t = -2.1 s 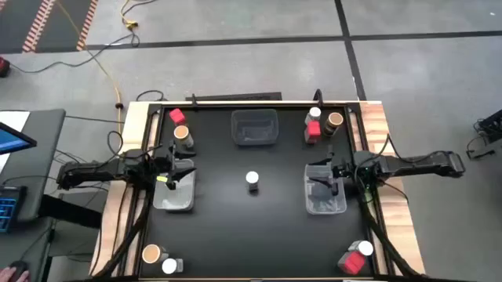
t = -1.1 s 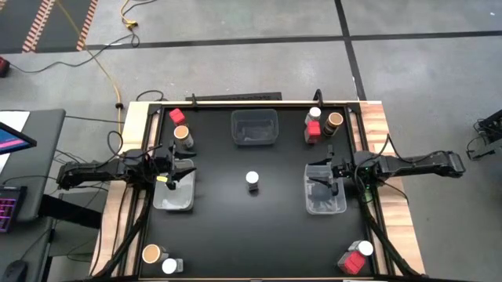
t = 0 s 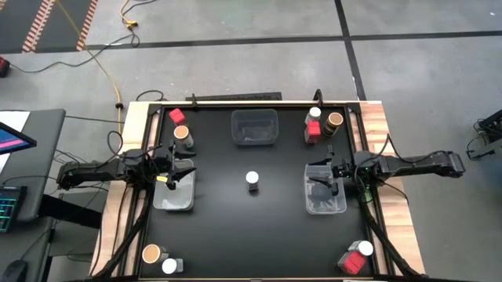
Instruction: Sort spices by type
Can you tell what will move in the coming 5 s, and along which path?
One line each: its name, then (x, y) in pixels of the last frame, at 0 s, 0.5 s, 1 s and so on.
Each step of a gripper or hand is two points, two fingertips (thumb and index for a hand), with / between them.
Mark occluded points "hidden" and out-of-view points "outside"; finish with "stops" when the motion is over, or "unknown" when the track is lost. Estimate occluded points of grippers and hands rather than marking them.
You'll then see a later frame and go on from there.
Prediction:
robot's left gripper: (197, 157)/(197, 169) (197, 157)/(197, 169) (197, 157)/(197, 169) (197, 157)/(197, 169) (197, 157)/(197, 167) (197, 159)/(198, 170) (212, 168)/(212, 181) (225, 172)/(226, 185) (225, 171)/(226, 187) (225, 170)/(226, 187) (238, 173)/(239, 190)

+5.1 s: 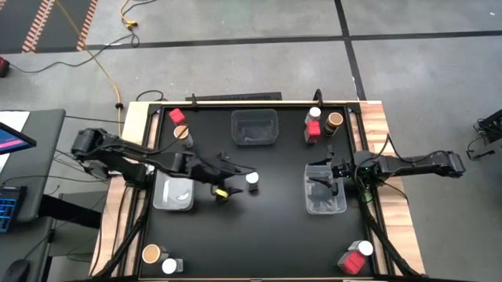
white-capped spice jar: (253, 181) (253, 181) (253, 181) (253, 181) (253, 181) hidden hidden hidden (200, 165) (184, 168) (177, 172)
robot's left gripper: (242, 173)/(243, 190) (254, 170)/(254, 187) (255, 173)/(255, 189) (253, 172)/(254, 189) (253, 175)/(253, 190) (253, 176)/(254, 189) (251, 177)/(251, 187) (245, 172)/(245, 182) (209, 159)/(209, 170) (182, 163)/(181, 173) (173, 170)/(171, 180)

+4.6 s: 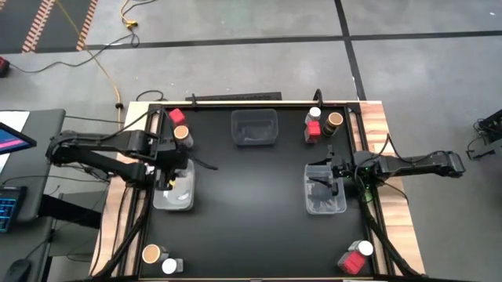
robot's left gripper: (180, 165)/(178, 175) (176, 169)/(174, 179) (180, 167)/(179, 176) (186, 167)/(184, 177) (186, 166)/(185, 175) (186, 167)/(185, 176) (187, 165)/(185, 175) (187, 164)/(185, 175) (184, 163)/(183, 176) (181, 159)/(180, 172) (190, 151)/(190, 165)

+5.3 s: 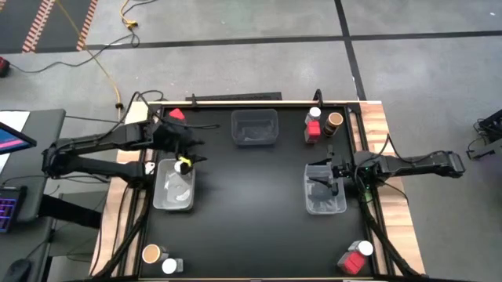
robot's left gripper: (206, 144)/(207, 158) (221, 142)/(223, 155) (229, 141)/(232, 154) (229, 144)/(231, 158) (220, 133)/(221, 147) (213, 128)/(214, 142) (211, 130)/(213, 143) (211, 130)/(213, 143) (211, 130)/(213, 143) (211, 130)/(213, 143) (207, 131)/(209, 144)
robot's right gripper: (309, 179)/(308, 164) (309, 179)/(308, 164) (309, 178)/(308, 163) (312, 145)/(318, 132) (305, 123)/(318, 118) (307, 136)/(321, 134) (309, 135)/(323, 134) (307, 130)/(321, 129) (305, 132)/(319, 131) (306, 132)/(317, 131) (301, 127)/(313, 125)

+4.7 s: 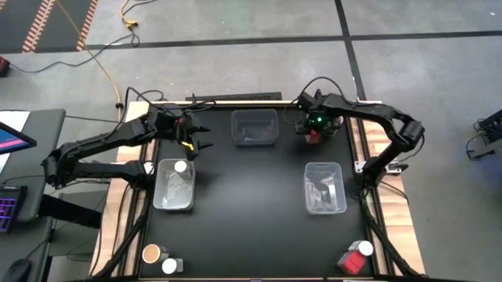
red-capped spice jar: (312, 133) (302, 119) (272, 113) (262, 116) (262, 123) stops
robot's left gripper: (211, 130)/(213, 143) (202, 131)/(204, 145) (200, 132)/(202, 146) stops
robot's right gripper: (307, 133)/(318, 132) (294, 121)/(304, 117) (264, 108)/(270, 98) (262, 122)/(263, 111) (262, 125)/(262, 115) stops

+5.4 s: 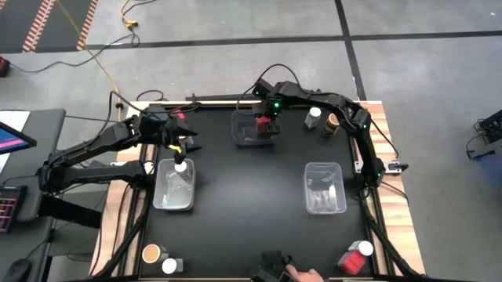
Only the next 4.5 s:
hand on the right: (282, 279)/(287, 266) (296, 278)/(303, 266) (311, 277)/(318, 266) outside outside outside outside outside outside outside
robot's left gripper: (198, 134)/(201, 146) (198, 134)/(201, 146) (198, 134)/(201, 146) (198, 134)/(201, 146) (198, 133)/(202, 145) (197, 132)/(202, 143) (189, 122)/(199, 128) (189, 121)/(199, 128) (187, 117)/(202, 127) (172, 119)/(189, 117)
robot's right gripper: (263, 128)/(262, 115) (262, 123)/(261, 108) (275, 113)/(281, 100) (287, 101)/(298, 89) (302, 116)/(314, 105) (310, 136)/(323, 125) stops

